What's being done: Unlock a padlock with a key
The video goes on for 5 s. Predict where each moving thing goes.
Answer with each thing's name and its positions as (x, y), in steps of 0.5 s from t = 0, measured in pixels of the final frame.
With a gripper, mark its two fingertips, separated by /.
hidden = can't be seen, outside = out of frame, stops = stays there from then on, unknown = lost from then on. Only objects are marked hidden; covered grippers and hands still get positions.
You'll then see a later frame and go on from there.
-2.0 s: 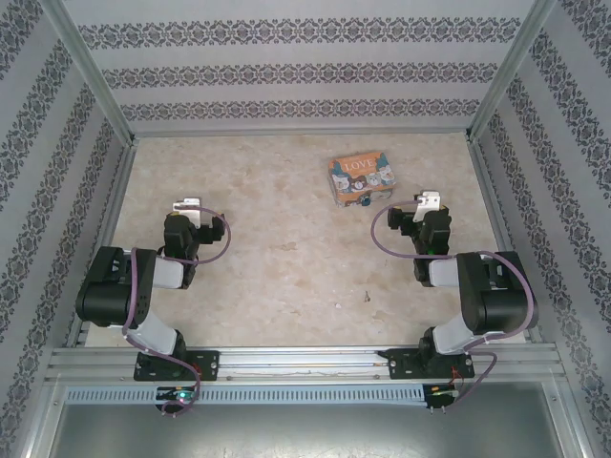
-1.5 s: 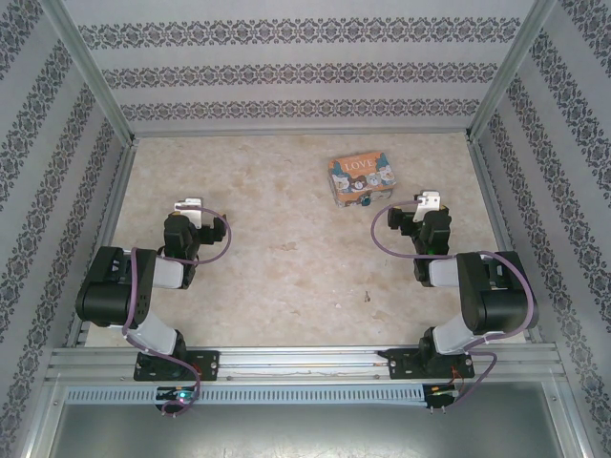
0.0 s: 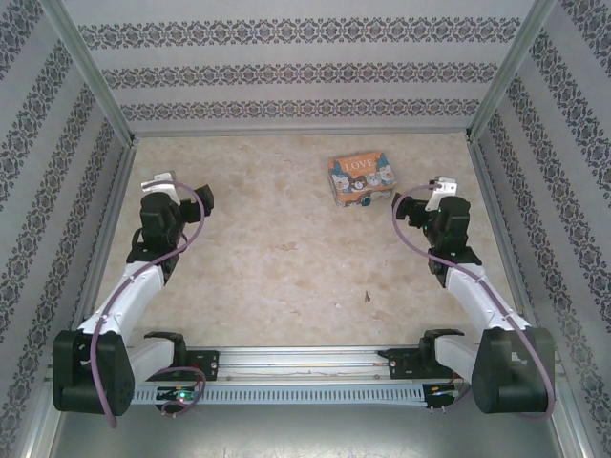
orange LOVE tin box: (362, 179) (362, 179) (362, 179) (362, 179) (362, 179) (359, 181) (347, 194) (322, 218) (309, 233) stops
small blue padlock: (366, 200) (366, 200) (366, 200) (366, 200) (366, 200) (361, 203) (346, 217) (316, 242) (298, 256) stops
robot's left gripper: (171, 193)/(204, 186) (203, 214)/(227, 200) (250, 217)/(273, 204) (303, 195)/(325, 185) (327, 190)/(348, 180) (336, 187)/(356, 177) (321, 202)/(343, 191) (293, 220)/(316, 209) (277, 224)/(301, 213) (265, 221)/(287, 210) (229, 221)/(256, 214)
robot's right gripper: (403, 190)/(437, 195) (391, 190)/(418, 200) (392, 184)/(417, 197) (387, 158)/(408, 173) (380, 155)/(398, 170) (374, 160)/(390, 174) (358, 179)/(376, 191) (328, 219)/(349, 226) (309, 246)/(331, 250) (328, 241)/(354, 246) (358, 274)/(381, 282)

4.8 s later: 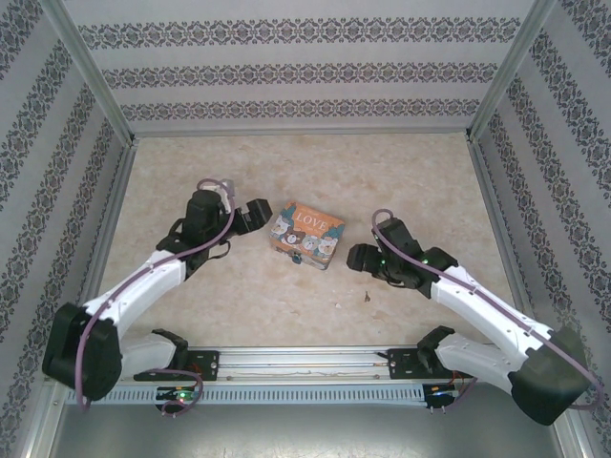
small metal key: (368, 297) (368, 297) (368, 297) hidden hidden hidden hidden hidden hidden hidden (311, 232)
robot's left gripper: (245, 214)/(270, 205) (214, 227)/(244, 221) (211, 228)/(242, 222) (210, 228)/(241, 222) (210, 228)/(241, 222) (209, 229)/(239, 223) (227, 216)/(251, 212) (272, 210)/(287, 211) (300, 221)/(311, 223) (308, 222)/(311, 222) (304, 218)/(304, 218)
robot's right gripper: (351, 256)/(375, 263) (362, 290)/(378, 295) (361, 293)/(372, 296) (362, 295)/(371, 297) (364, 298)/(368, 299) (362, 291)/(363, 291) (340, 246)/(340, 246) (319, 235)/(319, 235) (308, 236)/(308, 236) (307, 233)/(307, 233) (315, 226)/(326, 222)

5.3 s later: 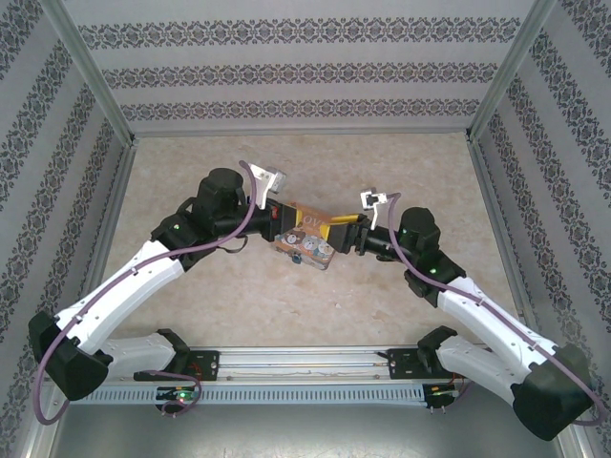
small metal key: (318, 229) (304, 230) (301, 227) (301, 227) (301, 227) (301, 226) (306, 229) (312, 232) (308, 231) stops
robot's left gripper: (301, 214)/(301, 214) (306, 217)/(306, 217) (307, 218)/(307, 218) (306, 217)/(306, 217) (305, 216)/(305, 216) (302, 214)/(306, 216) (256, 209)/(282, 219) (241, 252)/(268, 261) (260, 256)/(280, 267) (274, 256)/(290, 265) (287, 261)/(299, 267)
robot's right gripper: (320, 225)/(330, 218) (303, 235)/(306, 229) (301, 228)/(303, 225) (301, 228)/(302, 227) (301, 227)/(302, 226) (302, 226)/(302, 226) (309, 231)/(309, 231) (312, 231)/(312, 231) (309, 232)/(309, 232) stops

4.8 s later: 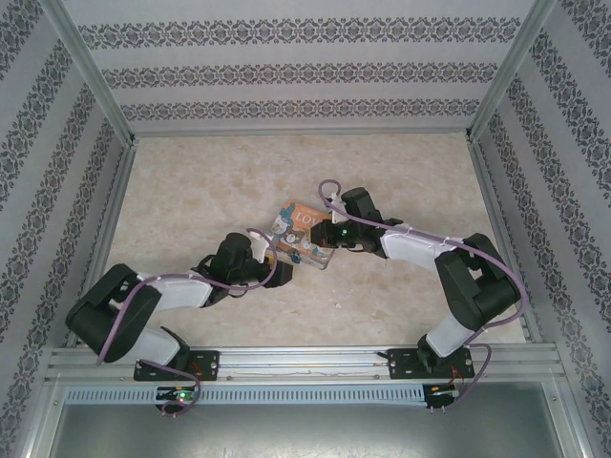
small metal key: (306, 232) (306, 232) (306, 232) (306, 232) (306, 231) (305, 230) (305, 229) (314, 228) (322, 253) (318, 266) (316, 263)
robot's left gripper: (282, 261)/(296, 267) (290, 258)/(301, 262) (293, 255)/(303, 259) (294, 255)/(303, 258) (295, 254)/(304, 257) (296, 254)/(305, 256) (298, 252)/(303, 253) (300, 252)/(306, 253) (302, 252)/(308, 252) (307, 252)/(311, 251) (307, 251)/(313, 250)
robot's right gripper: (308, 235)/(308, 235) (307, 235)/(307, 235) (307, 235)/(307, 235) (307, 234)/(307, 234) (307, 233)/(307, 233) (305, 232)/(305, 232) (305, 230)/(306, 230) (314, 228)/(314, 228) (326, 257)/(327, 257) (320, 271)/(321, 271) (318, 269)/(318, 269)

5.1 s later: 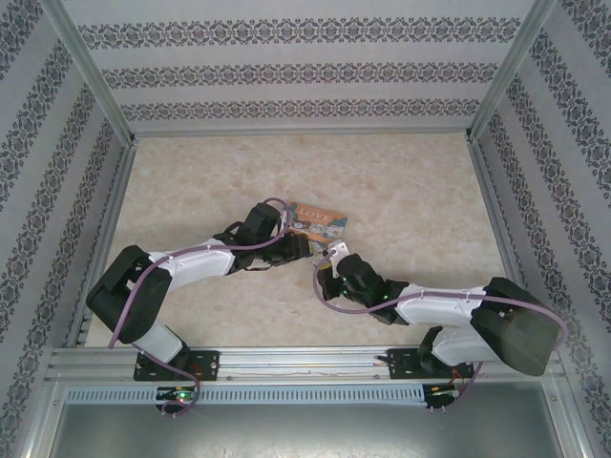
orange LOVE tin box: (315, 231) (315, 231) (314, 231) (311, 227) (308, 223) (304, 220) (301, 219) stops
small metal key: (316, 262) (315, 260) (314, 258) (311, 253) (309, 248) (306, 247) (305, 250) (303, 252) (301, 254) stops
robot's left gripper: (307, 252)/(313, 250) (307, 252)/(312, 250) (307, 252)/(312, 250) (306, 251)/(311, 249) (304, 247)/(310, 245) (299, 244)/(305, 242) (299, 251)/(306, 247) (290, 250)/(300, 245) (266, 251)/(276, 245) (274, 252)/(281, 244) (282, 251)/(287, 243)
robot's right gripper: (317, 268)/(317, 268) (317, 265)/(317, 265) (315, 263)/(315, 263) (313, 258)/(314, 258) (308, 252)/(308, 252) (303, 248)/(303, 248) (303, 253)/(303, 253) (304, 255)/(304, 255) (302, 257)/(302, 257) (299, 257)/(299, 257) (296, 255)/(296, 255)

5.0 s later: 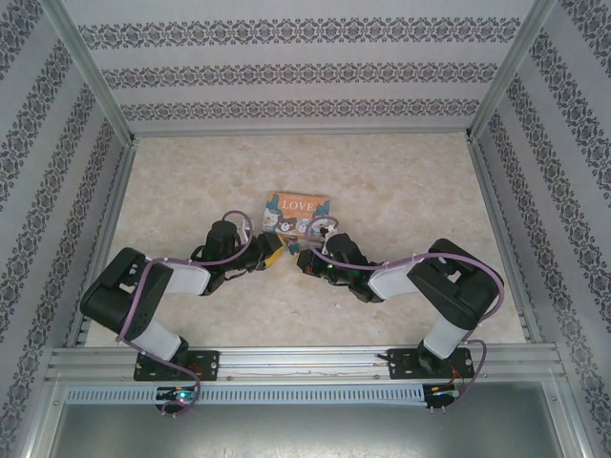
small blue padlock: (294, 246) (295, 245) (296, 244) (296, 240) (295, 235) (295, 233) stops
small metal key: (298, 253) (298, 252) (299, 250) (303, 246) (309, 245) (310, 243) (304, 242) (299, 241) (297, 239) (296, 238) hidden
robot's left gripper: (282, 251)/(287, 243) (291, 255)/(295, 248) (296, 250)/(298, 244) (300, 244)/(300, 243) (297, 237)/(298, 236) stops
robot's right gripper: (296, 255)/(296, 255) (297, 255)/(297, 255) (296, 255)/(296, 255) (297, 250)/(300, 252) (309, 248)/(322, 243) (306, 263)/(312, 247) (303, 254)/(304, 243) (299, 249)/(300, 241) (297, 245)/(298, 241) stops

